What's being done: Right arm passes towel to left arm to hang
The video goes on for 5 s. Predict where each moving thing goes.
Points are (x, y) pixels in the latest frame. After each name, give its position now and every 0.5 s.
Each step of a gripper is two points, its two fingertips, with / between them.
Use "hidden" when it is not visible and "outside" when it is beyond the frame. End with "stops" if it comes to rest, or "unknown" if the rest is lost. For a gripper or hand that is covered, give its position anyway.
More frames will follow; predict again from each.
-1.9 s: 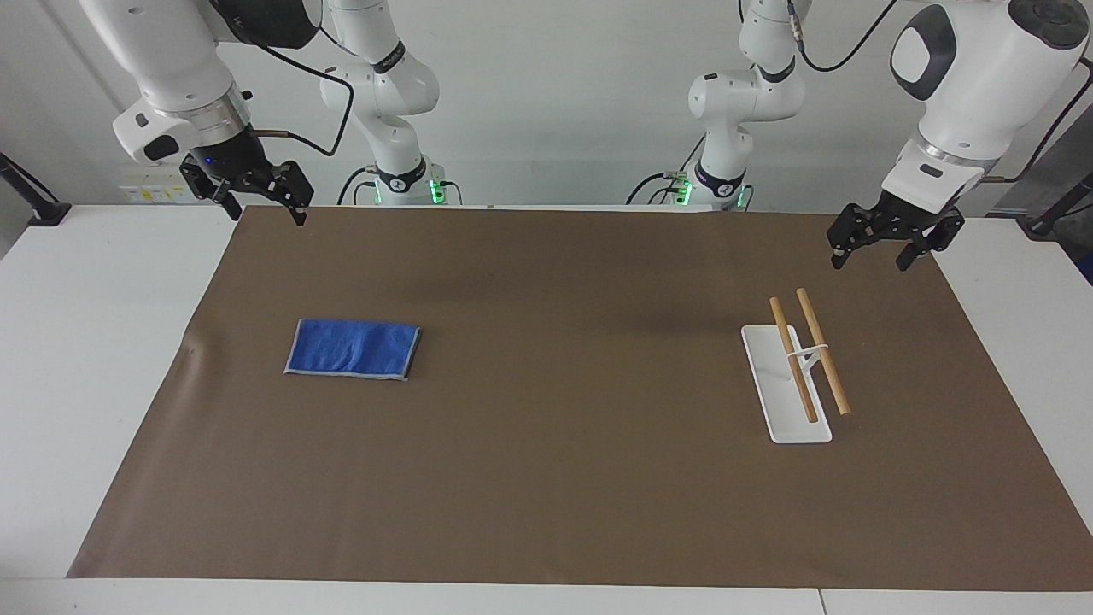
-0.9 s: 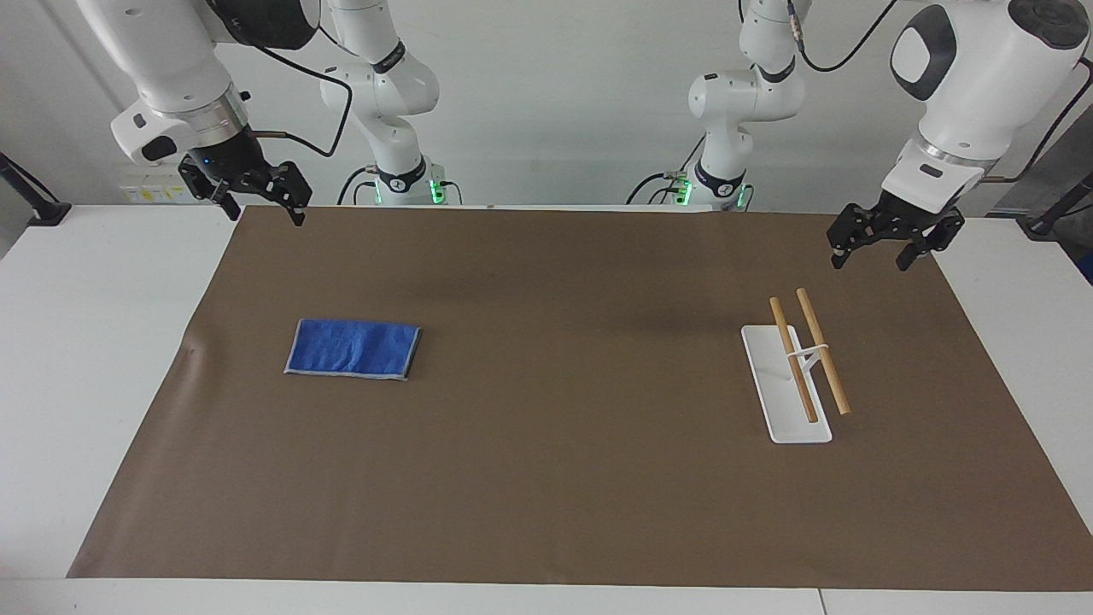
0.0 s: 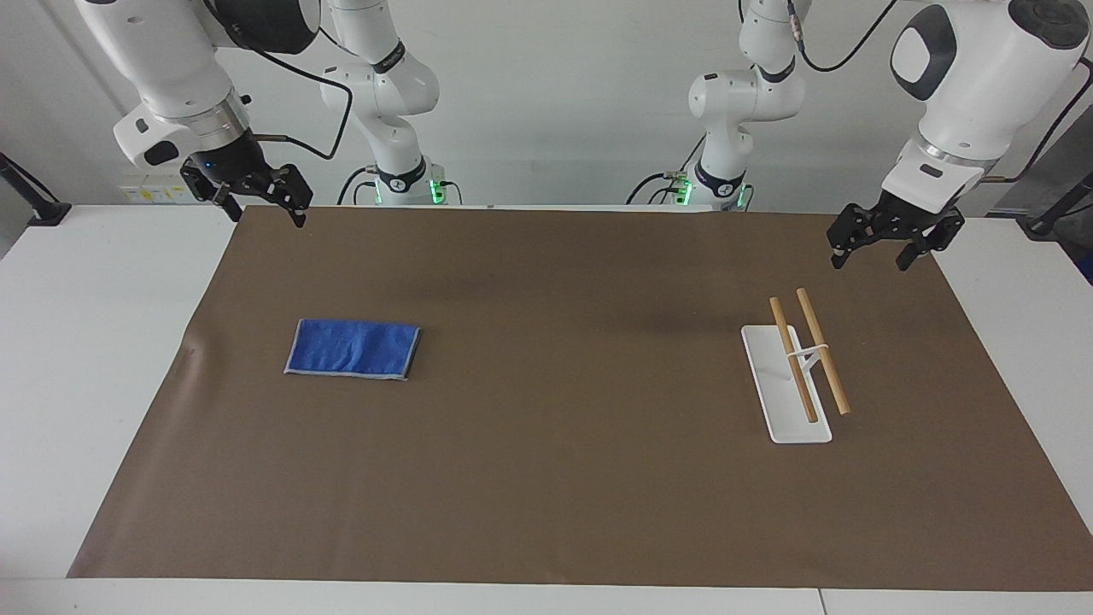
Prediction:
blue towel: (352, 349) (352, 349) (352, 349) (352, 349) (352, 349) (352, 352) (355, 364) (377, 367) (408, 363) (458, 362) (523, 360)
robot's right gripper: (240, 217)/(299, 222) (243, 220)/(302, 225) (267, 278)/(322, 281) (307, 342)/(356, 343) (328, 347)/(373, 346) (342, 348)/(369, 347) (353, 354)/(354, 354) (368, 351)/(370, 351) (397, 347)/(399, 347) (454, 343)/(455, 343) (522, 346)/(523, 346)

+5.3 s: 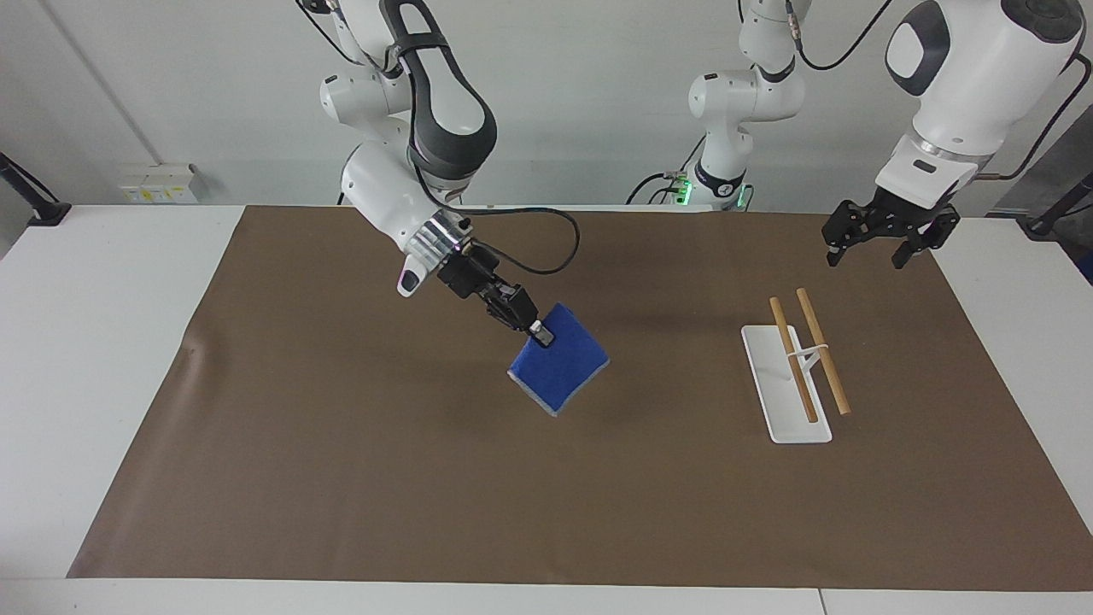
blue towel: (558, 359) (577, 351) (592, 344) (615, 329) (628, 321) (632, 320) (640, 324) (698, 355) (773, 374) (823, 380) (831, 377)
robot's left gripper: (835, 262)/(896, 263) (741, 257)/(788, 254) (682, 283)/(702, 268) (685, 335)/(690, 317) (654, 351)/(651, 331) (647, 351)/(647, 344) (659, 353)/(659, 352) (710, 372)/(710, 372) (795, 391)/(795, 390) (881, 393)/(881, 392) (885, 387)/(884, 386)
robot's right gripper: (549, 342)/(550, 342) (570, 334)/(571, 333) (583, 327)/(583, 327) (604, 315)/(605, 315) (623, 303)/(624, 303) (623, 304)/(623, 304) (623, 305)/(624, 305) (582, 327)/(596, 323) (495, 364)/(529, 355) (419, 384)/(467, 369) (346, 362)/(399, 348)

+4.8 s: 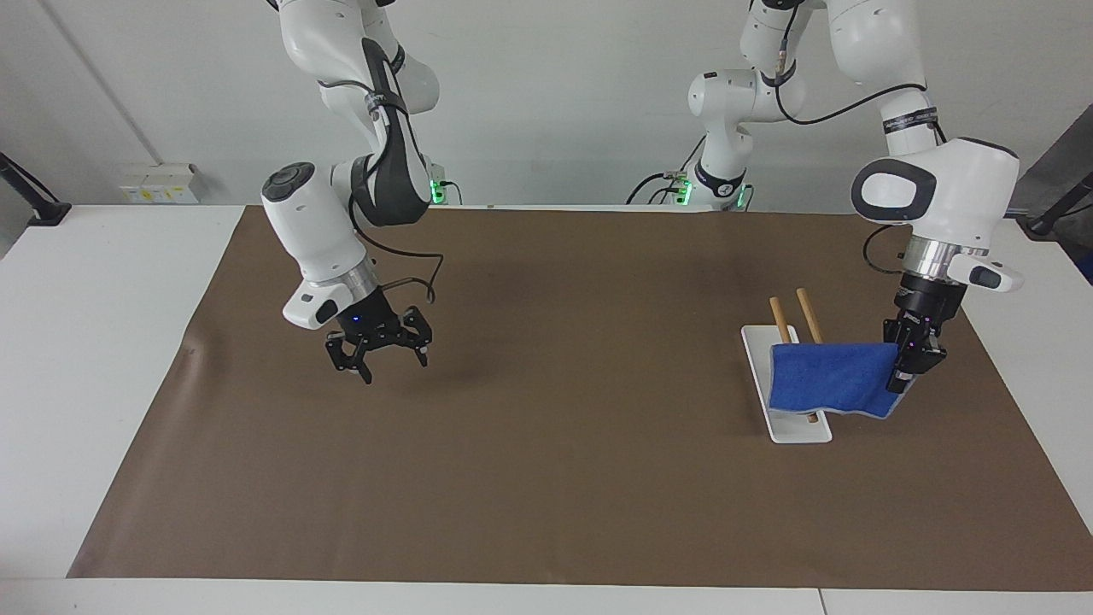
blue towel: (837, 379) (823, 374) (817, 369) (806, 374) stops
robot's left gripper: (896, 390)/(895, 390) (878, 373)/(877, 373) (872, 365)/(870, 363) (876, 372)/(858, 351) (879, 376)/(857, 351) (875, 358)/(874, 328) (871, 318)/(891, 288) (853, 277)/(902, 260) (852, 267)/(911, 263) (855, 265)/(916, 264) (846, 266)/(908, 266)
robot's right gripper: (372, 379)/(423, 363) (307, 322)/(367, 317) (262, 256)/(324, 259) (234, 233)/(293, 242) (246, 232)/(304, 241) stops

